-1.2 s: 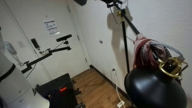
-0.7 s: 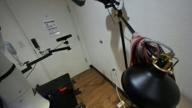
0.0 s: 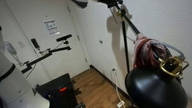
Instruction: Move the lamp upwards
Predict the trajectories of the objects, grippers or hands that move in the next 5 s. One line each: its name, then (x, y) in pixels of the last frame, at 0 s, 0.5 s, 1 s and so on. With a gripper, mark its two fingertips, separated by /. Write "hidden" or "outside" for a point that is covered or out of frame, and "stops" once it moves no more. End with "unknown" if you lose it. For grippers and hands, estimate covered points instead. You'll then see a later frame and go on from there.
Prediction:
black floor lamp: (152, 76) (145, 71) (143, 70) (149, 73) (153, 72) (156, 69) (159, 64) (157, 50) (148, 35) (134, 38) (131, 39)
red patterned cloth: (151, 57) (144, 54) (142, 53) (147, 56) (150, 55) (151, 52) (155, 50) (160, 45) (166, 40) (169, 39) (172, 42)
gripper: (122, 3)/(122, 4) (121, 7)/(121, 7) (122, 7)/(122, 7) outside (111, 2)/(111, 2) (111, 3)/(111, 3) (112, 4)/(112, 4) (112, 10)/(112, 10) (112, 16)/(112, 16) (110, 25)/(110, 25) (107, 32)/(107, 32)

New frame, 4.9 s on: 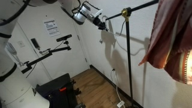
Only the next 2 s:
red patterned cloth: (171, 40) (173, 46) stops
gripper: (108, 31)/(108, 31) (102, 34)/(102, 34) (96, 32)/(96, 32) (92, 22)/(92, 22) (86, 17)/(86, 17)

